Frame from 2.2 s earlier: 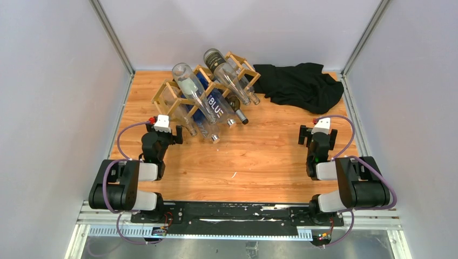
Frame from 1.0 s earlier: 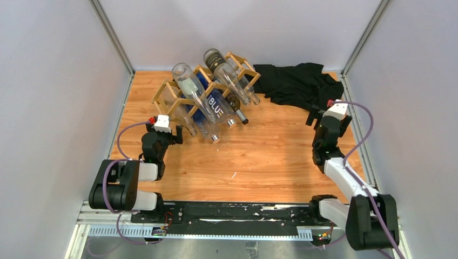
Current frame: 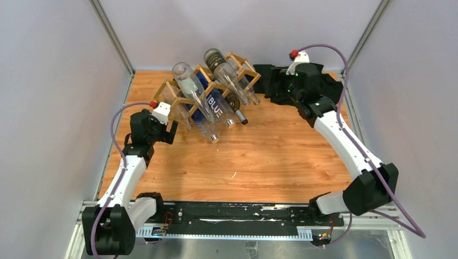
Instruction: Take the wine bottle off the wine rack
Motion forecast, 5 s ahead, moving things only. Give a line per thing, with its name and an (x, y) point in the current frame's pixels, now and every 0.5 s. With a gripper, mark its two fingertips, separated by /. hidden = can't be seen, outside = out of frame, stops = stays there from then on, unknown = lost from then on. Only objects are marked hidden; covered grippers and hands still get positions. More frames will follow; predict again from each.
clear wine bottle with dark label: (226, 76) (226, 76) (226, 76) (226, 76) (227, 76) (229, 75) (231, 75) (242, 79) (249, 91) (249, 108) (246, 119)
robot's left gripper: (154, 122)/(173, 130) (156, 115)/(174, 127) (160, 104)/(178, 117) (162, 105)/(179, 117) (165, 100)/(182, 114) (174, 98)/(190, 114) (183, 86)/(197, 104) (197, 77)/(207, 99) (214, 74)/(215, 100) (228, 82)/(222, 104) (230, 91)/(222, 112)
robot's right gripper: (265, 83)/(286, 83) (237, 89)/(256, 83) (228, 96)/(245, 91) (225, 90)/(243, 84) (227, 99)/(242, 93) (232, 97)/(239, 95) (235, 93)/(242, 93) (246, 97)/(252, 98) (257, 109)/(262, 110) (257, 130)/(263, 128) (255, 142)/(260, 138)

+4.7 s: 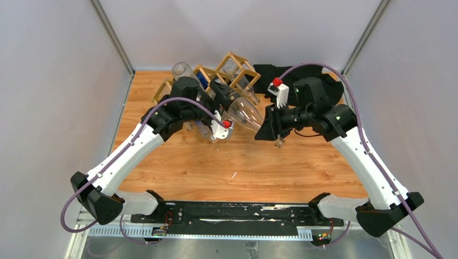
clear wine bottle with dark label: (248, 115) (245, 121) (245, 122) (245, 119) (243, 108) (239, 96) (235, 97) (232, 95) (232, 95) (259, 97) (286, 98)
robot's left gripper: (229, 88)/(222, 109) (230, 90)/(222, 111) (229, 91)/(225, 109) (227, 86)/(226, 103) (217, 82)/(222, 102) (207, 82)/(219, 102) (210, 89)/(222, 111) (210, 92)/(223, 113) (213, 93)/(225, 118) (217, 88)/(227, 115) (197, 73)/(214, 92)
robot's right gripper: (256, 137)/(261, 134) (255, 145)/(260, 140) (257, 145)/(262, 138) (254, 135)/(266, 117) (267, 109)/(285, 90) (266, 103)/(283, 82) (251, 96)/(266, 77) (243, 84)/(249, 74) (242, 77)/(247, 72) (263, 75)/(271, 71) (287, 72)/(296, 70)

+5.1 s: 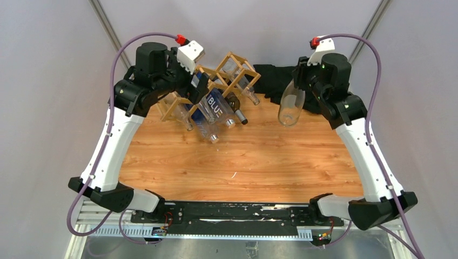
clear wine bottle with dark label: (293, 98) (283, 97) (275, 92) (277, 85) stops
robot's left gripper: (191, 73)/(209, 90) (187, 73)/(207, 87) (186, 73)/(206, 86) (185, 73)/(205, 85) (185, 72)/(205, 85) (185, 73)/(205, 86) (182, 76)/(203, 88) (168, 79)/(189, 89) (160, 81)/(181, 92) stops
robot's right gripper: (294, 72)/(303, 71) (285, 75)/(292, 74) (278, 70)/(285, 70) (278, 64)/(285, 64) (277, 65)/(284, 64) (272, 63)/(288, 62) (276, 56)/(298, 56) (238, 73)/(260, 68) (200, 104)/(217, 95) (194, 113)/(210, 106) (194, 115)/(206, 111)

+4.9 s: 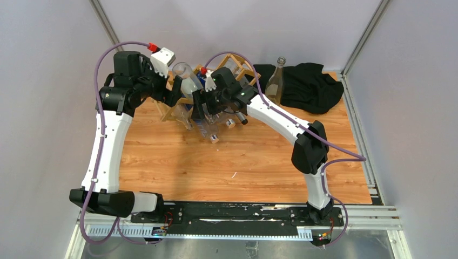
clear wine bottle with pale-backed label: (193, 92) (194, 91) (195, 91) (196, 91) (201, 96) (205, 97) (207, 105) (210, 121) (212, 134) (213, 134) (216, 131)
robot's left gripper: (161, 82)/(182, 94) (162, 85)/(182, 98) (162, 85)/(182, 99) (163, 86)/(181, 101) (169, 88)/(183, 108) (175, 97)/(183, 122) (190, 100)/(192, 124) (197, 101)/(195, 121) (197, 106)/(196, 123) (196, 108)/(198, 125) (193, 106)/(197, 123)
robot's right gripper: (193, 117)/(206, 111) (196, 113)/(206, 111) (193, 112)/(202, 111) (196, 112)/(202, 112) (205, 115)/(210, 116) (210, 118)/(215, 119) (217, 125)/(220, 125) (221, 146)/(225, 144) (225, 158)/(229, 154) (224, 160)/(232, 148) (238, 136)/(250, 118)

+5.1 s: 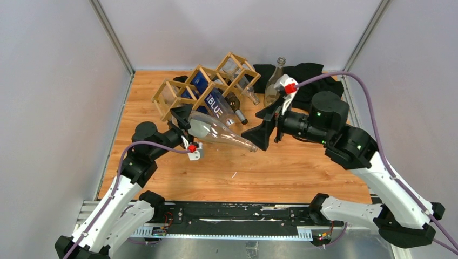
clear wine bottle with pale-backed label: (217, 131) (212, 119) (210, 115) (208, 110) (206, 107) (209, 108) (242, 128) (278, 122) (296, 112) (296, 107) (295, 97)
robot's left gripper: (193, 106)/(197, 124) (187, 103)/(197, 123) (186, 103)/(198, 123) (186, 105)/(199, 125) (188, 110)/(202, 130) (191, 109)/(204, 131) (190, 111)/(200, 135) (183, 100)/(197, 120) (176, 97)/(193, 115) stops
robot's right gripper: (241, 133)/(254, 115) (250, 123)/(265, 104) (235, 122)/(247, 101) (215, 105)/(225, 89) (209, 88)/(213, 82) (212, 89)/(216, 84) (240, 103)/(246, 98) (276, 97)/(285, 93) (300, 85)/(309, 85) (303, 83)/(310, 84) (299, 74)/(307, 75)

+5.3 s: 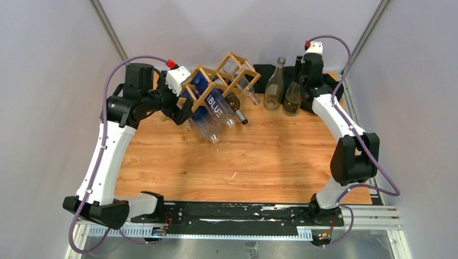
plain clear glass bottle: (178, 110) (178, 110) (178, 110) (178, 110) (178, 110) (178, 110) (178, 110) (178, 110) (178, 110) (182, 114) (190, 119)
robot's left gripper: (177, 96)/(193, 113) (177, 97)/(193, 114) (173, 98)/(190, 113) (165, 97)/(183, 110) (157, 102)/(175, 114) (152, 102)/(171, 114) (149, 96)/(168, 108) (150, 96)/(169, 108) (150, 96)/(169, 110) (152, 97)/(170, 111) (155, 98)/(171, 114)
robot's right gripper: (299, 70)/(306, 71) (293, 65)/(313, 67) (299, 54)/(321, 58) (260, 69)/(283, 68) (200, 109)/(219, 103) (182, 122)/(199, 117) (178, 126)/(195, 122) (177, 127)/(190, 124) (179, 125)/(185, 124) (183, 130)/(189, 129) (194, 134)/(199, 134)

